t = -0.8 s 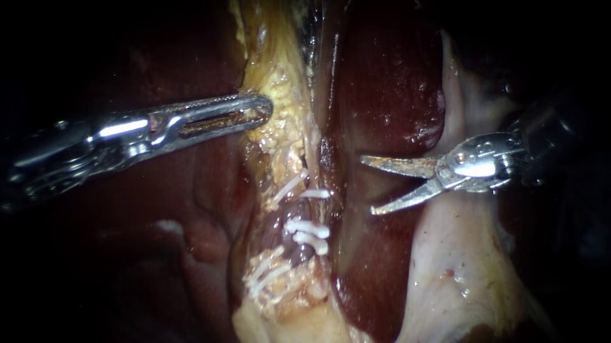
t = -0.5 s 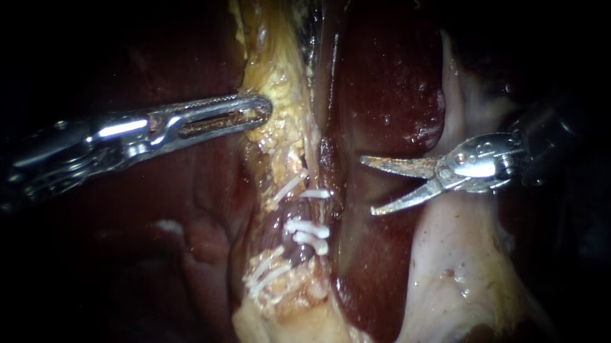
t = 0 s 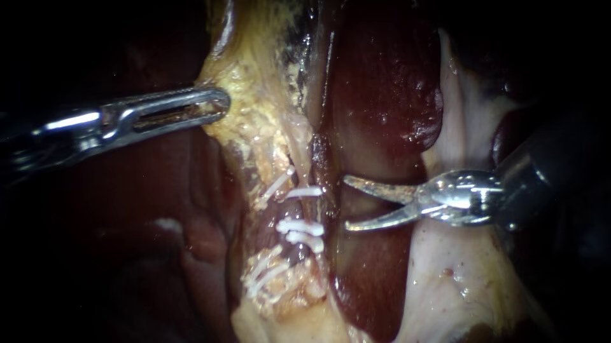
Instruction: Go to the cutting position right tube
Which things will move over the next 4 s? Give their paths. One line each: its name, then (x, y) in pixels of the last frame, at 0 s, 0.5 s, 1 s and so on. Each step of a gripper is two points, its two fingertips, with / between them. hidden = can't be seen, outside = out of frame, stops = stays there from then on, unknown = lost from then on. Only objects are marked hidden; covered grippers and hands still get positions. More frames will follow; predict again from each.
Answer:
yellowish gallbladder tissue: (265, 91) (243, 88) (239, 86) stops
thin tube with white clips: (305, 210) (291, 210) (285, 210) (284, 210) (282, 211) (277, 213) (277, 214) (283, 208) (286, 205)
left gripper: (230, 97)/(227, 107) (183, 88)/(181, 97) (175, 91)/(173, 100) (173, 93)/(171, 103) (171, 91)/(169, 100) stops
right gripper: (344, 178)/(346, 227) (313, 209)/(314, 250) (296, 200)/(292, 235) (292, 204)/(284, 234) (292, 209)/(276, 237) (278, 218)/(267, 249) (243, 219)/(241, 248) (245, 215)/(243, 227) (245, 212)/(244, 215)

